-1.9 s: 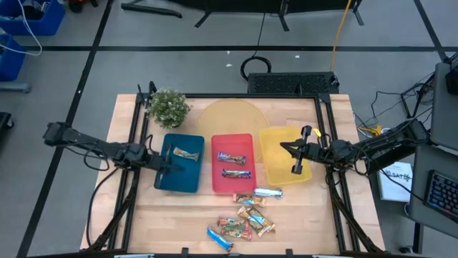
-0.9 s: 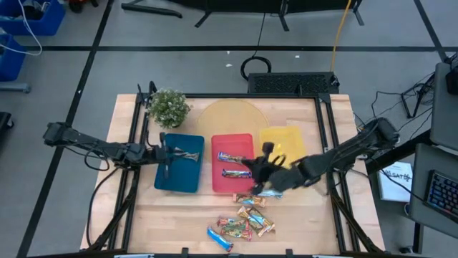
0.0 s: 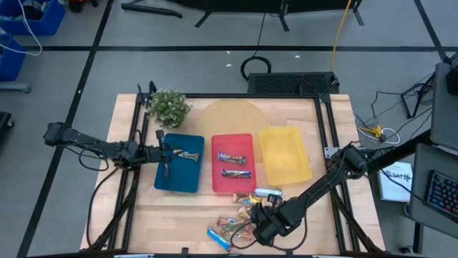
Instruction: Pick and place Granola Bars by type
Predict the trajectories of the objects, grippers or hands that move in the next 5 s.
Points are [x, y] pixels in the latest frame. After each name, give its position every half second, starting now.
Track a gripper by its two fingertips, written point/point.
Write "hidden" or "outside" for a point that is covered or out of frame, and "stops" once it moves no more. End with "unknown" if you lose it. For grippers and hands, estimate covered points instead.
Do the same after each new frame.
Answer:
tan and green granola bar: [261, 219] [261, 219] [261, 219] [257, 216] [237, 188] [208, 163] [189, 157] [186, 156] [185, 157] [186, 165] [187, 164]
robot's left gripper: [185, 149]/[186, 151] [185, 149]/[186, 151] [185, 149]/[186, 151] [185, 149]/[186, 151] [182, 138]/[182, 140] [174, 127]/[175, 129] [163, 123]/[164, 124] [164, 125]/[165, 127] [164, 127]/[166, 129] [167, 129]/[168, 131] [173, 139]/[174, 141]
robot's right gripper: [263, 224]/[264, 218] [265, 222]/[267, 215] [269, 219]/[270, 215] [268, 217]/[268, 214] [242, 185]/[242, 183] [205, 165]/[205, 164] [185, 159]/[185, 157] [188, 156]/[187, 154] [188, 160]/[188, 156] [196, 161]/[195, 155] [242, 168]/[242, 168]

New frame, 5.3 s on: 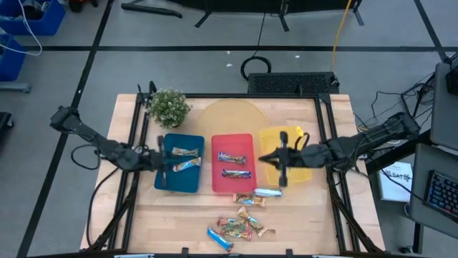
tan and green granola bar: [249, 200] [249, 200] [249, 200] [249, 200] [249, 200] [248, 200] [248, 200] [242, 194] [217, 166] [187, 148] [186, 147]
dark blue granola bar: [236, 173] [236, 173] [236, 173] [236, 173] [235, 166] [236, 165] stops
robot's left gripper: [188, 159]/[188, 161] [230, 186]/[230, 187] [249, 201]/[245, 208] [249, 197]/[245, 206] [250, 196]/[248, 203] [248, 196]/[245, 202] [246, 196]/[245, 202] [248, 199]/[247, 201] [208, 158]/[208, 160] [186, 149]/[186, 150] [185, 148]/[185, 149]
robot's right gripper: [259, 158]/[259, 158] [263, 161]/[263, 161] [266, 167]/[266, 167] [266, 168]/[266, 168] [266, 169]/[266, 169] [265, 169]/[265, 169] [264, 169]/[264, 169] [264, 169]/[264, 169] [265, 172]/[265, 172] [265, 172]/[265, 172] [261, 174]/[261, 174]

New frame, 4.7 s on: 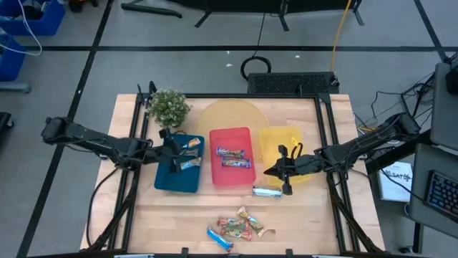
robot's left gripper: [186, 146]/[186, 147] [185, 148]/[185, 149] [183, 145]/[184, 150] [186, 137]/[188, 146] [203, 155]/[203, 161] [202, 167]/[202, 167] [186, 159]/[186, 159] [184, 158]/[184, 159] [184, 151]/[184, 153] stops
robot's right gripper: [263, 172]/[263, 172] [261, 175]/[261, 175] [258, 176]/[258, 176] [257, 175]/[257, 175] [253, 176]/[253, 176] [253, 172]/[253, 172] [255, 176]/[255, 176] [254, 174]/[254, 174] [241, 188]/[241, 188] [238, 225]/[238, 225] [247, 227]/[250, 220]

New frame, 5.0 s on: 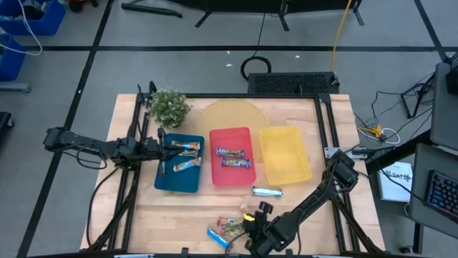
tan and green granola bar: [253, 219] [253, 216] [253, 214] hidden hidden hidden [259, 220] [248, 206] [219, 180] [195, 162] [182, 154]
robot's left gripper: [185, 148]/[185, 150] [185, 149]/[185, 151] [185, 150]/[185, 152] [185, 150]/[185, 152] [185, 150]/[185, 152] [185, 150]/[185, 152] [185, 151]/[185, 153] [185, 151]/[186, 153] [185, 148]/[185, 150] [182, 141]/[182, 143] [176, 134]/[177, 136]
robot's right gripper: [247, 227]/[250, 220] [249, 229]/[252, 218] [253, 220]/[258, 211] [254, 215]/[258, 207] [262, 214]/[265, 205] [262, 213]/[263, 208] [257, 212]/[257, 211] [243, 203]/[243, 202] [222, 181]/[222, 180] [187, 163]/[187, 162] [181, 155]/[181, 154]

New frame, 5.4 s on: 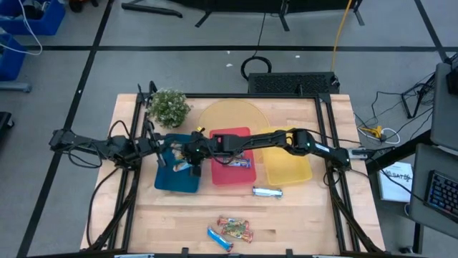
robot's left gripper: [177, 136]/[178, 138] [179, 141]/[180, 143] [181, 144]/[181, 146] [182, 148]/[182, 150] [181, 148]/[181, 150] [181, 147]/[181, 149] [178, 140]/[179, 142] stops
robot's right gripper: [183, 158]/[183, 155] [184, 162]/[185, 156] [205, 172]/[205, 172] [241, 170]/[241, 170] [260, 164]/[260, 164] [265, 161]/[265, 161] [263, 165]/[263, 165] [256, 176]/[256, 176] [262, 199]/[262, 196] [261, 200]/[260, 189] [265, 197]/[264, 186]

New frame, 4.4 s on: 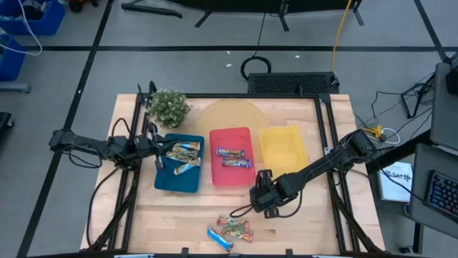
silver and blue granola bar: hidden hidden hidden [250, 198] [240, 180] [229, 160] stops
robot's right gripper: [261, 200]/[259, 189] [264, 195]/[264, 185] [260, 198]/[259, 192] [252, 208]/[251, 205] [232, 165]/[232, 163] [219, 163]/[219, 161] [221, 162]/[221, 157] [242, 156]/[243, 149] [290, 148]/[290, 148] [313, 147]/[313, 147] [317, 157]/[317, 157]

